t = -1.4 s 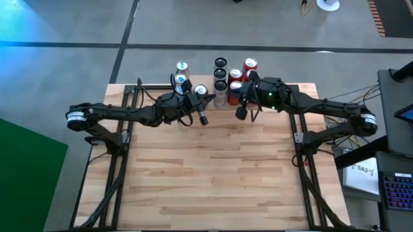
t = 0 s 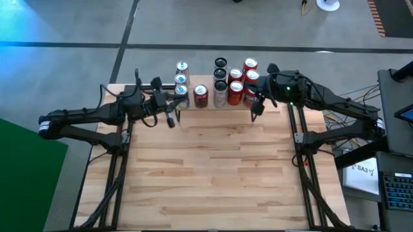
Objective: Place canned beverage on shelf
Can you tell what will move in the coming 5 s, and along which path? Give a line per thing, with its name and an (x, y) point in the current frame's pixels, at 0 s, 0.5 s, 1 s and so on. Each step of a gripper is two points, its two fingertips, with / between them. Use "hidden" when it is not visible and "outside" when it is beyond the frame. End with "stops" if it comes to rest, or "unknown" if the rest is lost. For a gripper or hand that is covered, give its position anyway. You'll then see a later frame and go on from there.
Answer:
robot's left gripper: (187, 97)/(187, 97) (175, 110)/(175, 110) (164, 113)/(164, 113) (156, 113)/(156, 113) (157, 117)/(157, 117) (159, 119)/(159, 119) (164, 123)/(164, 123) (165, 123)/(165, 123) stops
robot's right gripper: (245, 85)/(245, 85) (249, 98)/(249, 98) (253, 109)/(253, 109) (258, 115)/(258, 114) (265, 121)/(265, 120) (265, 124)/(265, 124) (260, 125)/(260, 125) stops

